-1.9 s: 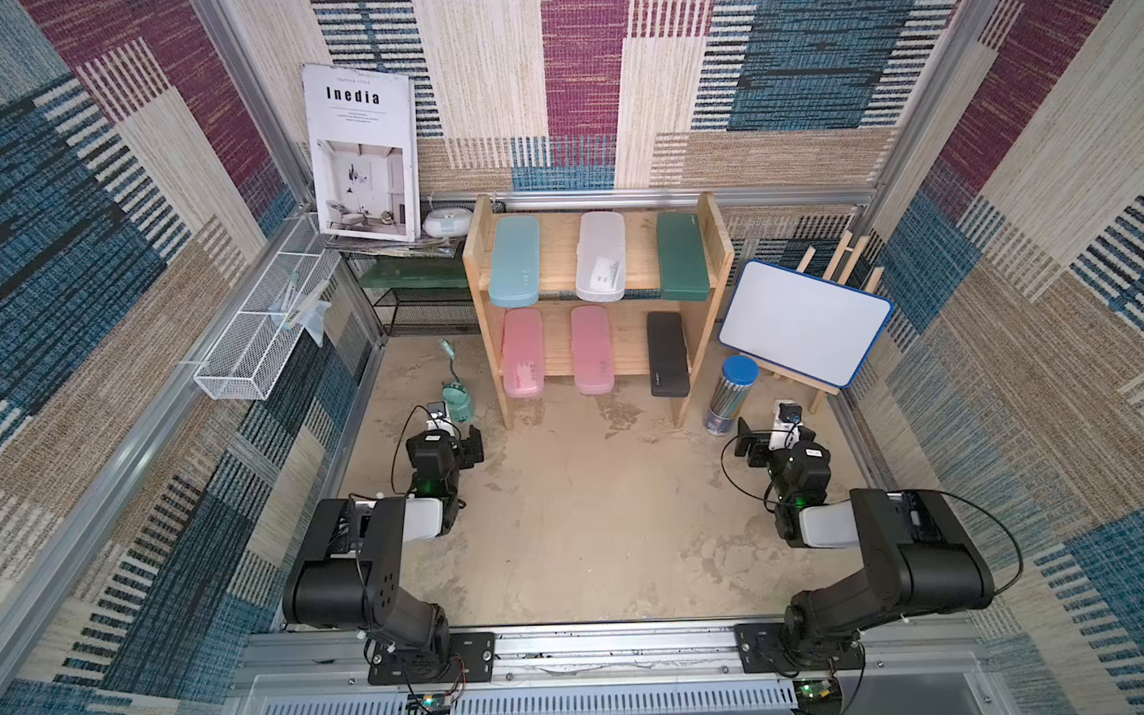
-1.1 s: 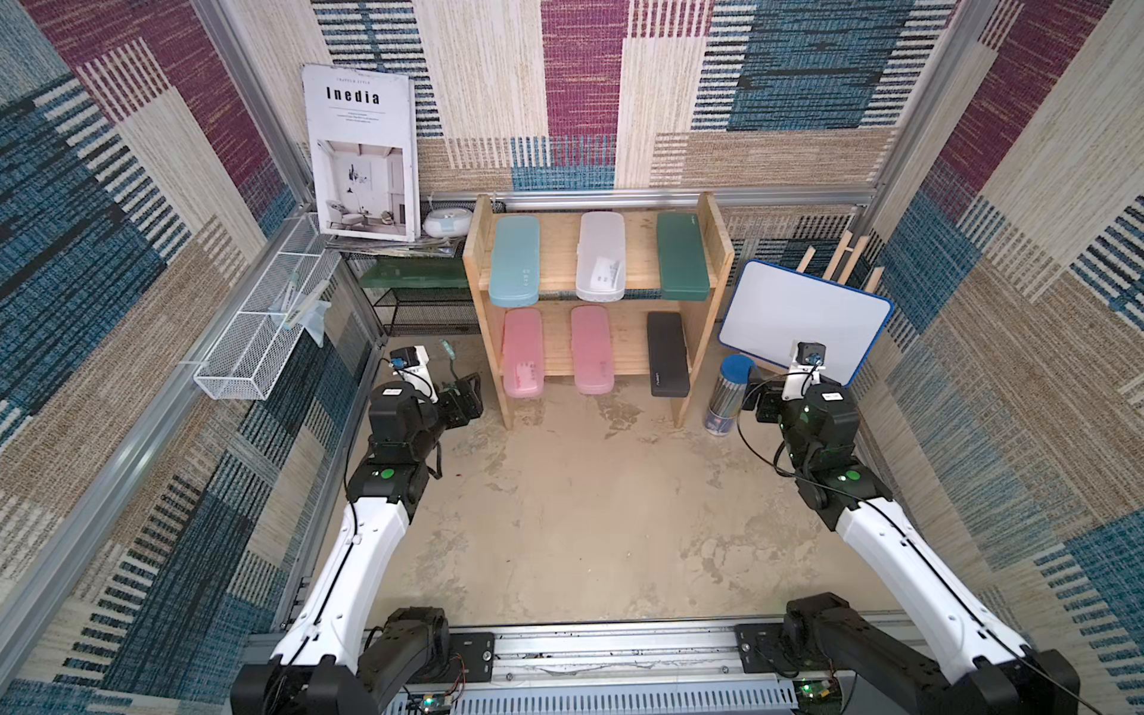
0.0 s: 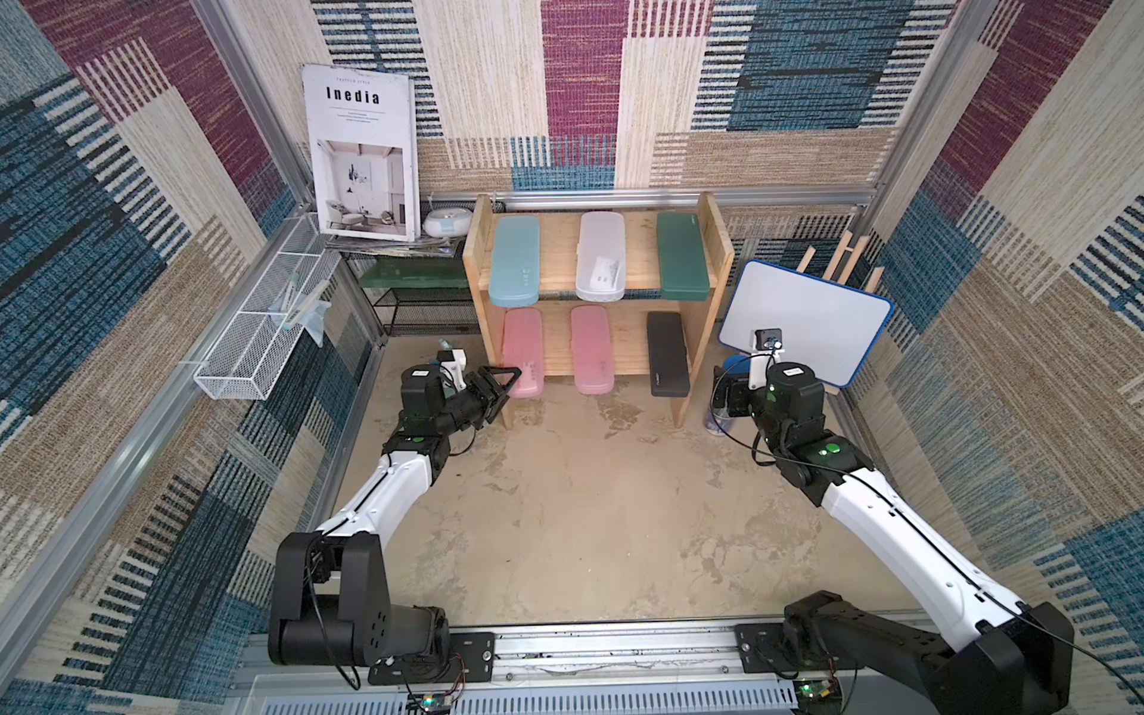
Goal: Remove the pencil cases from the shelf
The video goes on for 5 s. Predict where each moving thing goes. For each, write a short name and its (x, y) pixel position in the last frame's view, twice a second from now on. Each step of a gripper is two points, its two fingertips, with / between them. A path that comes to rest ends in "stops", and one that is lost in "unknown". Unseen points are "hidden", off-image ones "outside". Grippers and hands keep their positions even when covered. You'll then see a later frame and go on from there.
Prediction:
pink pencil case with label: (522, 352) (526, 357) (519, 383) (516, 391) (514, 386) (511, 386) (528, 403) (608, 473) (677, 526) (691, 515) (697, 509)
robot's left gripper: (512, 390)/(520, 372) (518, 396)/(521, 391) (505, 456)/(514, 456) (499, 436)/(509, 438) (500, 435)/(510, 437) (497, 437)/(508, 439) (477, 431)/(510, 435) (466, 414)/(501, 414) (477, 410)/(512, 410) (486, 412)/(521, 412) (516, 400)/(548, 398)
robot's right gripper: (717, 368)/(770, 365) (703, 370)/(755, 364) (610, 370)/(646, 362) (528, 386)/(551, 375) (504, 391)/(526, 382) (497, 387)/(518, 381) (508, 398)/(530, 390) (587, 491)/(614, 476) (662, 518)/(697, 516) (677, 504)/(712, 504) (673, 471)/(716, 470)

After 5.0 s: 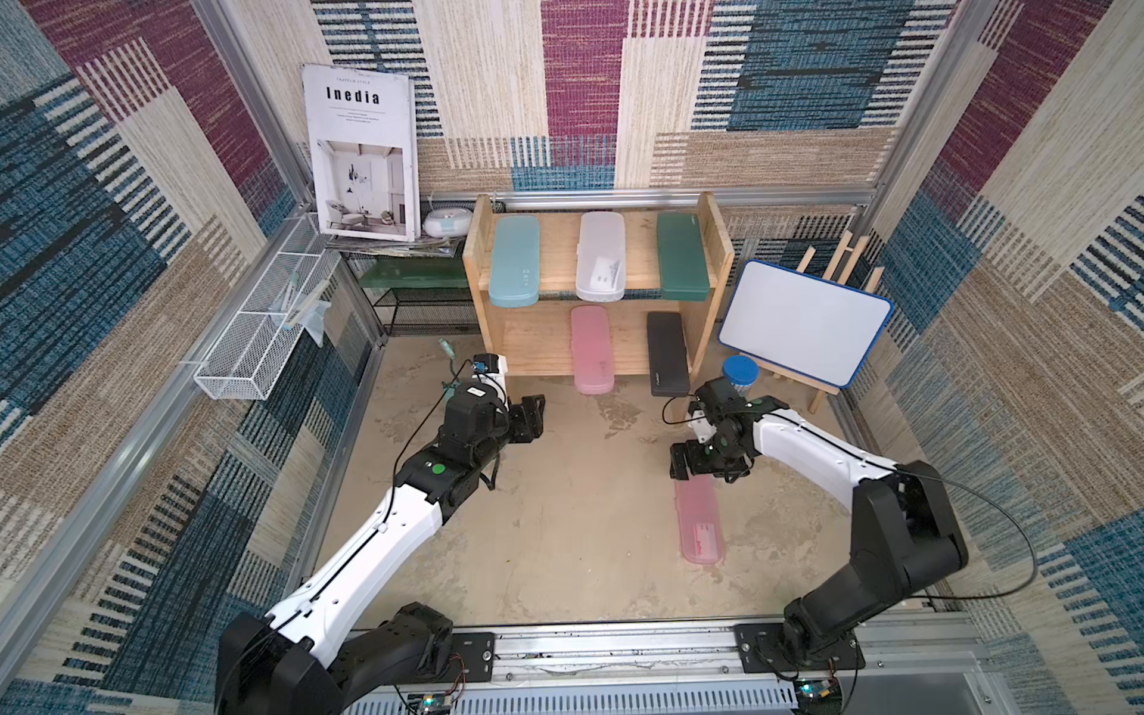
plain pink pencil case: (592, 349) (592, 349) (592, 349) (597, 345) (581, 347) (561, 383) (548, 397) (539, 400) (540, 403) (553, 408) (610, 479)
robot's left gripper: (511, 401)/(544, 399) (565, 395)/(586, 382) (582, 384)/(594, 373) (585, 383)/(589, 380) (572, 388)/(577, 385) (544, 436)/(551, 435) (530, 442)/(537, 441) (525, 444)/(532, 443) (524, 445)/(531, 444) (509, 432)/(533, 430) (505, 400)/(533, 396)
robot's right gripper: (672, 475)/(715, 473) (687, 439)/(731, 444) (690, 435)/(735, 440) (690, 432)/(736, 435) (690, 405)/(735, 406) (617, 394)/(649, 387) (546, 386)/(571, 384) (526, 388)/(553, 388) (524, 391)/(552, 393) (532, 394)/(556, 393) (590, 476)/(621, 471)

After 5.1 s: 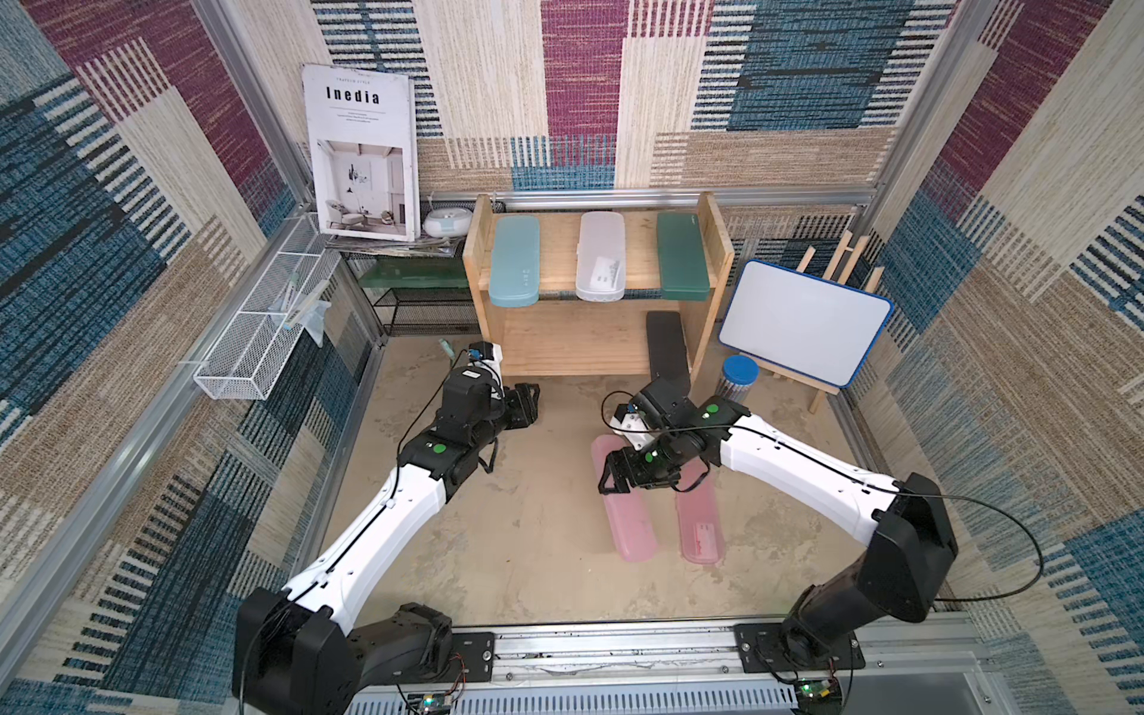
plain pink pencil case: (624, 497) (658, 538) (650, 520) stops
black pencil case: (667, 354) (667, 354) (667, 354) (667, 354) (667, 354) (668, 353) (668, 352) (669, 352) (666, 351) (643, 371) (622, 395)
robot's left gripper: (511, 392)/(538, 388) (523, 383)/(549, 379) (524, 387)/(551, 383) (528, 385)/(554, 381) (588, 376)/(606, 367) (620, 393)/(638, 381) (640, 394)/(657, 379) (653, 387)/(669, 371) (666, 382)/(673, 376) (633, 416)/(642, 416) (611, 432)/(622, 432)
robot's right gripper: (601, 490)/(633, 486) (635, 522)/(672, 524) (630, 509)/(666, 510) (623, 492)/(668, 490) (652, 467)/(699, 466) (676, 402)/(726, 409) (679, 386)/(729, 393) (681, 387)/(731, 393) (679, 387)/(728, 392) (652, 379)/(696, 383) (613, 382)/(650, 387)

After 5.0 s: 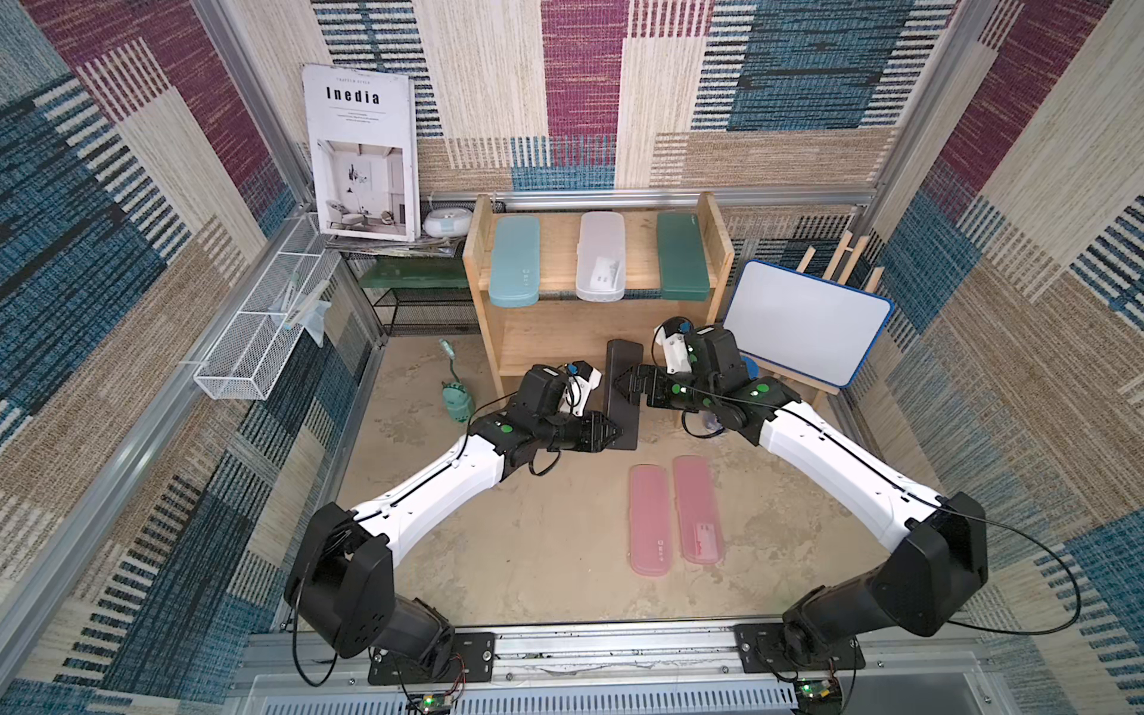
black pencil case: (622, 395) (622, 395) (633, 416) (623, 487) (608, 501) (606, 507) stops
robot's left gripper: (611, 432)/(622, 432) (611, 432)/(622, 433) (568, 409)/(602, 414) (532, 400)/(570, 400) (518, 399)/(555, 395) (517, 400)/(554, 395) (514, 393)/(551, 387) (532, 384)/(568, 377) (530, 368)/(560, 367) (511, 344)/(528, 324) (502, 308)/(514, 285)
robot's right gripper: (613, 382)/(650, 387) (603, 395)/(628, 398) (613, 418)/(640, 420) (602, 489)/(631, 496) (586, 505)/(618, 508) (587, 508)/(618, 509) (574, 498)/(617, 500) (588, 465)/(632, 450) (621, 395)/(667, 372) (624, 322)/(678, 300) (623, 315)/(673, 292)

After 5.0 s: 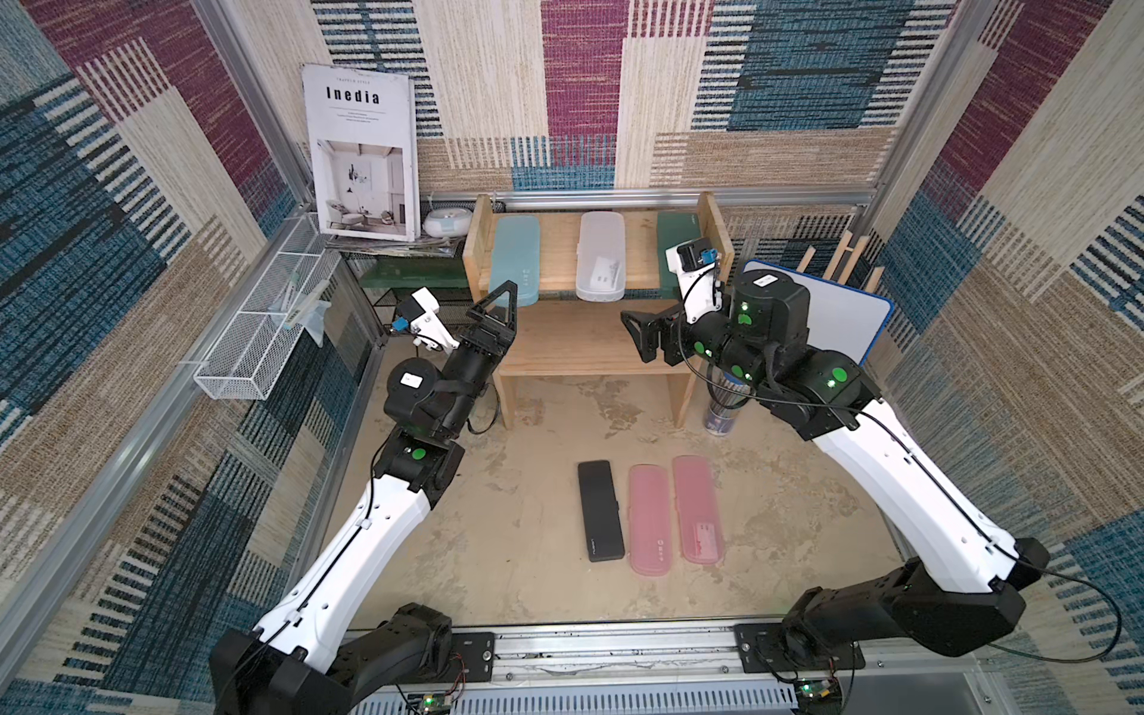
light blue pencil case: (515, 261) (515, 261) (506, 247) (503, 256) (500, 273) (483, 291) (459, 320) (461, 311) (477, 310) (488, 306) (493, 315)
robot's left gripper: (502, 308)/(514, 285) (496, 299)/(505, 278) (498, 302)/(500, 296) (491, 318)/(496, 315) (479, 337)/(488, 337) (464, 356)/(473, 357) (446, 388)/(452, 388) (445, 388)/(448, 388) (462, 384)/(464, 384) (475, 385)/(478, 385) (437, 371)/(488, 372)
robot's right gripper: (623, 315)/(673, 292) (615, 315)/(663, 292) (612, 319)/(659, 295) (586, 269)/(625, 246) (509, 259)/(532, 256) (490, 268)/(516, 271) (516, 284)/(523, 274) (513, 293)/(515, 280) (501, 294)/(499, 282) (499, 286)/(498, 286) (508, 297)/(512, 294)

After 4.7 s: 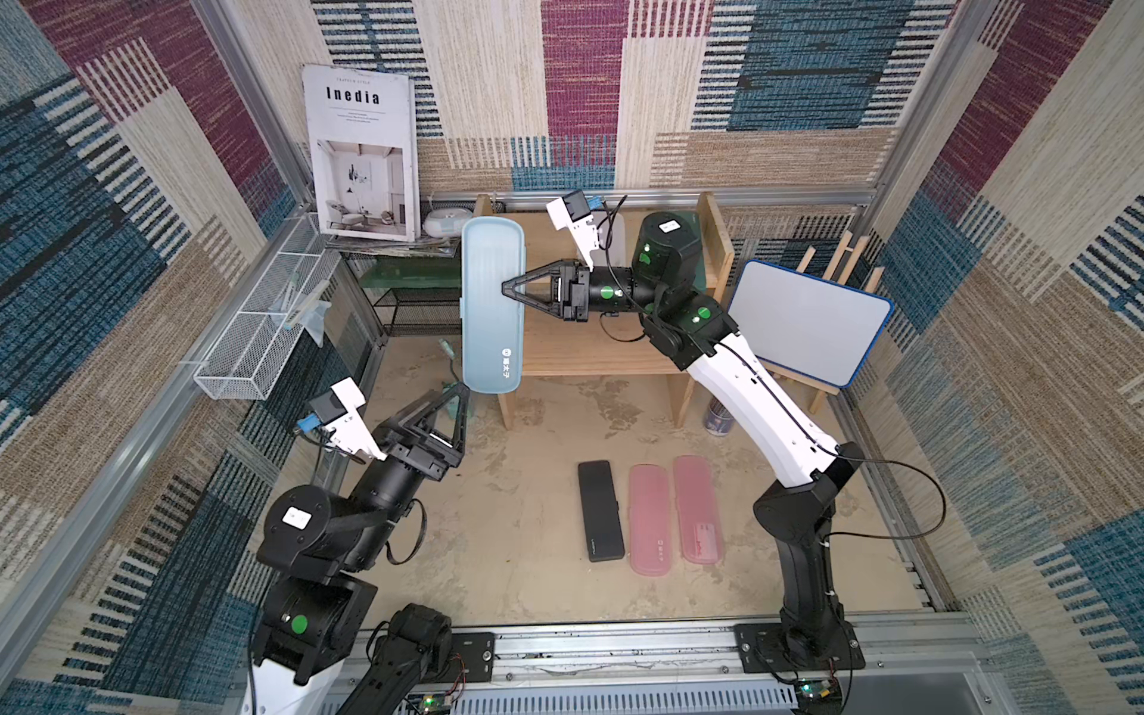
light blue pencil case: (493, 306) (493, 323) (491, 340) (494, 343) (504, 356) (524, 405) (545, 454) (558, 494) (552, 509) stops
translucent white pencil case: (601, 256) (601, 256) (601, 256) (601, 256) (600, 254) (600, 250) (599, 245) (585, 270) (533, 380) (480, 448) (440, 463)
robot's left gripper: (439, 391)/(466, 384) (466, 363)/(523, 379) (467, 356)/(525, 372) (480, 360)/(524, 368) (477, 370)/(521, 375) (476, 480)/(514, 472) (519, 507)/(554, 499) (538, 512)/(575, 511) (535, 521)/(572, 522) (527, 526)/(574, 527) (500, 488)/(550, 478)
robot's right gripper: (502, 288)/(503, 285) (498, 313)/(505, 310) (491, 334)/(498, 329) (495, 339)/(502, 333) (498, 346)/(516, 329) (545, 314)/(581, 283) (570, 311)/(607, 286) (582, 312)/(618, 291) (586, 309)/(622, 289) (588, 297)/(624, 276) (591, 308)/(626, 284)

